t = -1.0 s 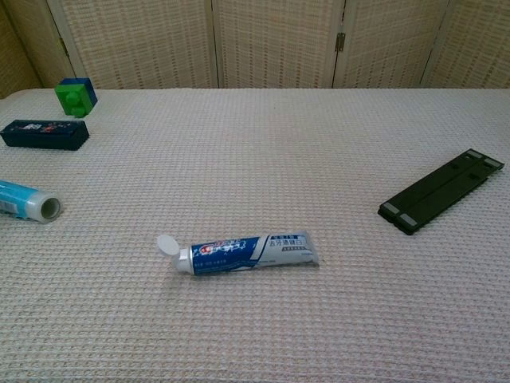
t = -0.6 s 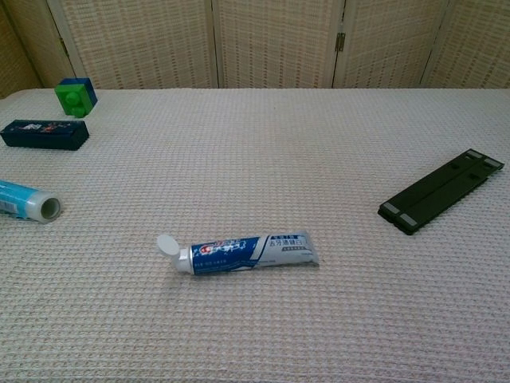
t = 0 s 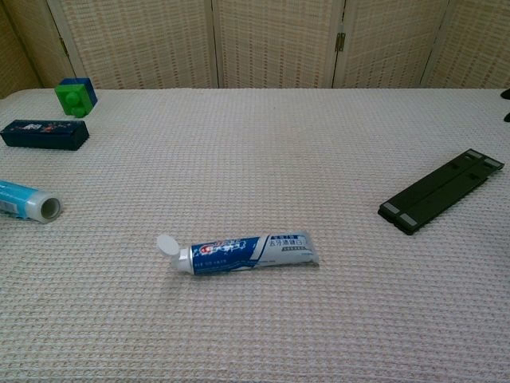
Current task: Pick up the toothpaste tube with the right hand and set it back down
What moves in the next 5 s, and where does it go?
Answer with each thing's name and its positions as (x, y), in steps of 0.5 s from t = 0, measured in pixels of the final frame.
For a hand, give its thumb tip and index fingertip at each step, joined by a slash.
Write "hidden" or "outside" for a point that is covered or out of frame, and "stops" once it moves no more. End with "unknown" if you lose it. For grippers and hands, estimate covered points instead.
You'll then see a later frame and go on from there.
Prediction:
blue and white toothpaste tube: (245, 253) (245, 253) (245, 253) (245, 253) (246, 253) (262, 225) (304, 161) (309, 150) (306, 156) (300, 157) (293, 151)
left robot hand: outside outside outside outside outside outside (49, 141)/(108, 85) (123, 164)/(190, 118) (151, 189)/(217, 152) (143, 202)/(206, 167) (143, 195)/(203, 158)
right robot hand: outside (360, 245)/(296, 172) (257, 271)/(213, 223) (253, 271)/(222, 239) (249, 265)/(226, 241) (261, 235)/(242, 213) (305, 169)/(280, 151) (310, 159)/(284, 143) (307, 165)/(282, 148) (303, 165)/(277, 147) (296, 160)/(270, 136)

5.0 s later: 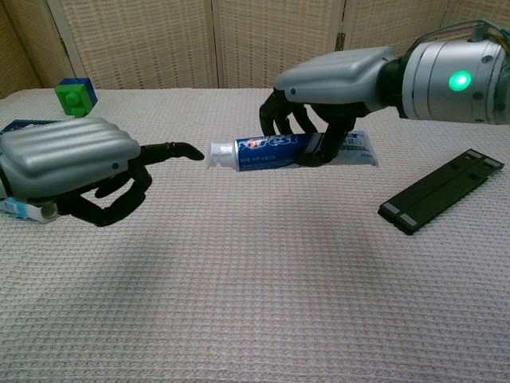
blue and white toothpaste tube: (293, 151) (302, 159) (256, 175) (205, 177) (185, 169) (181, 170) (222, 181) (278, 207) (281, 235) stops
left robot hand: (143, 195)/(203, 158) (112, 168)/(147, 71) (88, 28)/(153, 26) (126, 3)/(185, 24) (158, 20)/(207, 36) (170, 28)/(214, 39) (143, 28)/(187, 36) (115, 45)/(155, 45) (70, 83)/(94, 49) (35, 124)/(40, 40) outside
right robot hand: (296, 160)/(270, 136) (306, 166)/(286, 136) (261, 185)/(246, 149) (210, 190)/(199, 150) (189, 184)/(179, 144) (181, 185)/(175, 142) (220, 192)/(209, 153) (279, 215)/(258, 186) (332, 172)/(291, 129) (398, 97)/(356, 68) outside

